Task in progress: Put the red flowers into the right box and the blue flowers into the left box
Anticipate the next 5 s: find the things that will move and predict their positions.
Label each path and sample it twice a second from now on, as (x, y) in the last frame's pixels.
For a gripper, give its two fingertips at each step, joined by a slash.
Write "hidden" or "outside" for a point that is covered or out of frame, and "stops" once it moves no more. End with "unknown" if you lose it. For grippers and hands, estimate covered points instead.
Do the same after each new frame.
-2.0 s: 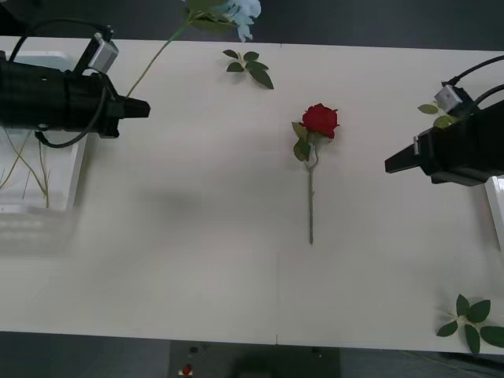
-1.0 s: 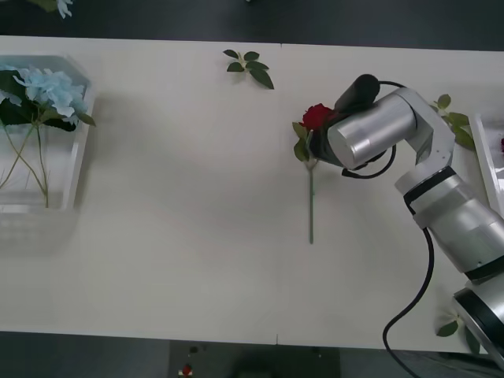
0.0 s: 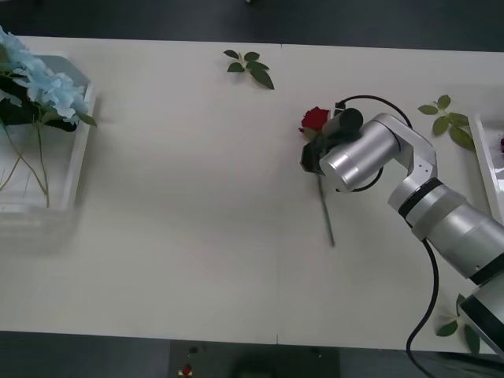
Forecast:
red rose: (318, 158) (395, 119) (499, 57) hidden hidden hidden hidden hidden hidden hidden hidden
blue flower: (8, 65) (8, 72) (11, 85) (15, 88) stops
robot's left gripper: outside outside (10, 178)/(10, 178) (17, 174)/outside outside outside outside (65, 105)/(76, 90) (142, 184)/(144, 144) (194, 211)/(200, 163) (204, 208)/(215, 161)
robot's right gripper: (319, 162)/(321, 162) (376, 148)/(376, 148) outside outside outside outside outside (422, 162)/(417, 138) (382, 180)/(376, 157) (378, 176)/(369, 152) (390, 173)/(382, 149)

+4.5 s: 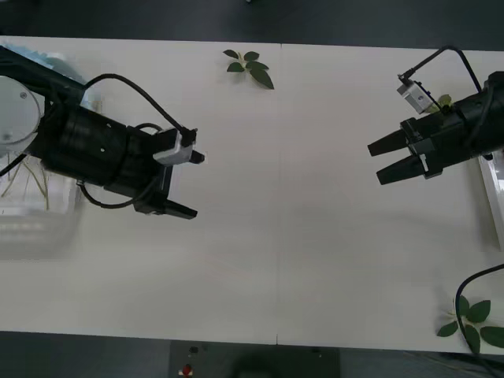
robot's left gripper: (194, 211)/(200, 163) (204, 208)/(215, 161) (194, 205)/(209, 157) (181, 198)/(189, 152) (124, 204)/(120, 161) (120, 189)/(111, 155) (151, 187)/(141, 159) stops
robot's right gripper: (378, 176)/(369, 152) (390, 173)/(382, 149) (390, 173)/(382, 149) (390, 173)/(382, 149) (390, 173)/(382, 149) (390, 173)/(382, 149) (390, 173)/(382, 149) (390, 173)/(382, 149) (390, 173)/(382, 149) (390, 173)/(382, 149) (392, 186)/(381, 164)

